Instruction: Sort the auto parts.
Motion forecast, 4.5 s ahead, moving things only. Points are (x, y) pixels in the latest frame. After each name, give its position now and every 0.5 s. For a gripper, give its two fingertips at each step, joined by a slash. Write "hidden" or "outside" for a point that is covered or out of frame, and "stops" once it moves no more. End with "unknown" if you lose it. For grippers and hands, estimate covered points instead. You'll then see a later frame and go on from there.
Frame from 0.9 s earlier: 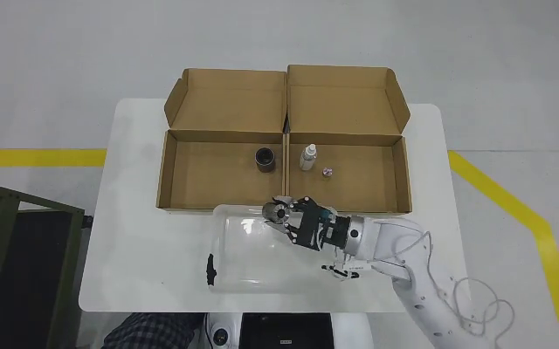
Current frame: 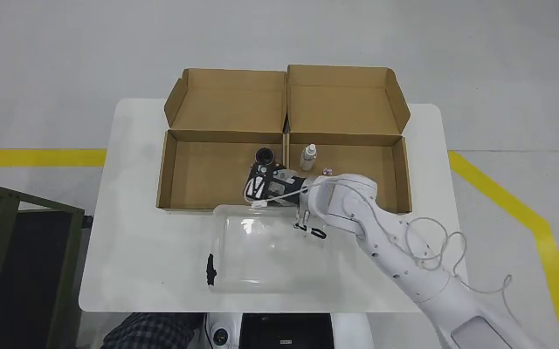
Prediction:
robot's right gripper: (249, 187)/(254, 172) (249, 188)/(253, 174) (252, 191)/(256, 177) (253, 191)/(256, 178) (250, 197)/(256, 173) (242, 194)/(250, 166) (268, 206)/(285, 169) (331, 221)/(374, 174) (375, 230)/(427, 190) (377, 232)/(430, 192)

